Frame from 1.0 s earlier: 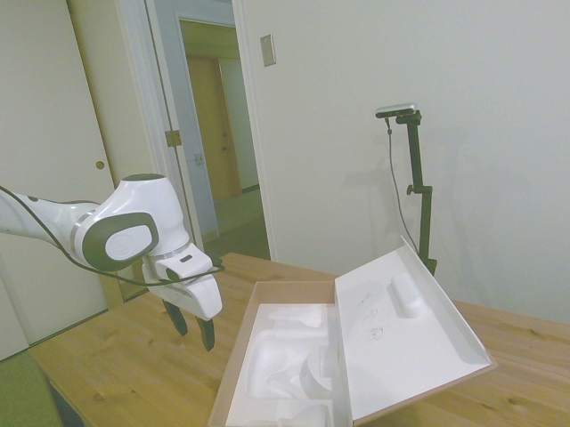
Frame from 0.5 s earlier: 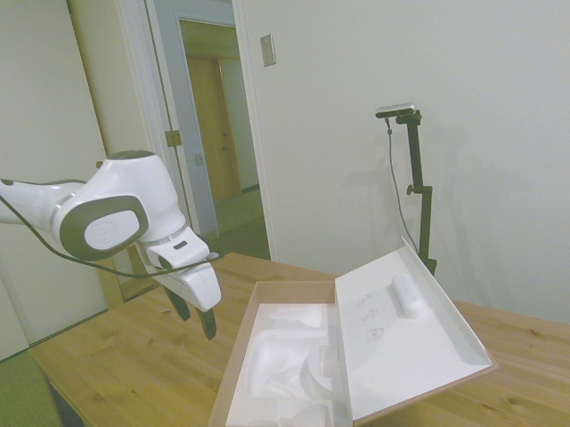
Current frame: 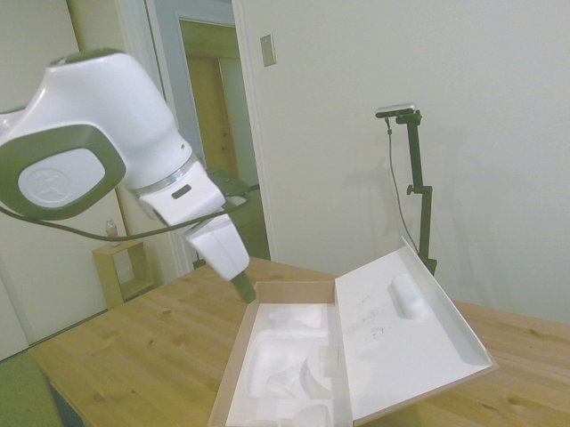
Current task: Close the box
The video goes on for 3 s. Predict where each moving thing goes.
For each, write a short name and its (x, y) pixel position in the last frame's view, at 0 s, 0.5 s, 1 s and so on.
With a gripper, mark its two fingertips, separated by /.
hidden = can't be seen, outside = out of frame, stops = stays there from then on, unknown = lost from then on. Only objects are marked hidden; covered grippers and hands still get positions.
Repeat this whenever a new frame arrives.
cardboard box with hinged lid: (347, 347) (347, 347) (347, 347) (347, 347) (327, 347) (307, 347) (287, 347)
robot gripper: (223, 278)/(250, 302) (313, 279)/(349, 309) (404, 279)/(447, 316) (495, 279)/(546, 322) (432, 262)/(475, 300) (369, 246)/(404, 278) (306, 229)/(333, 256)

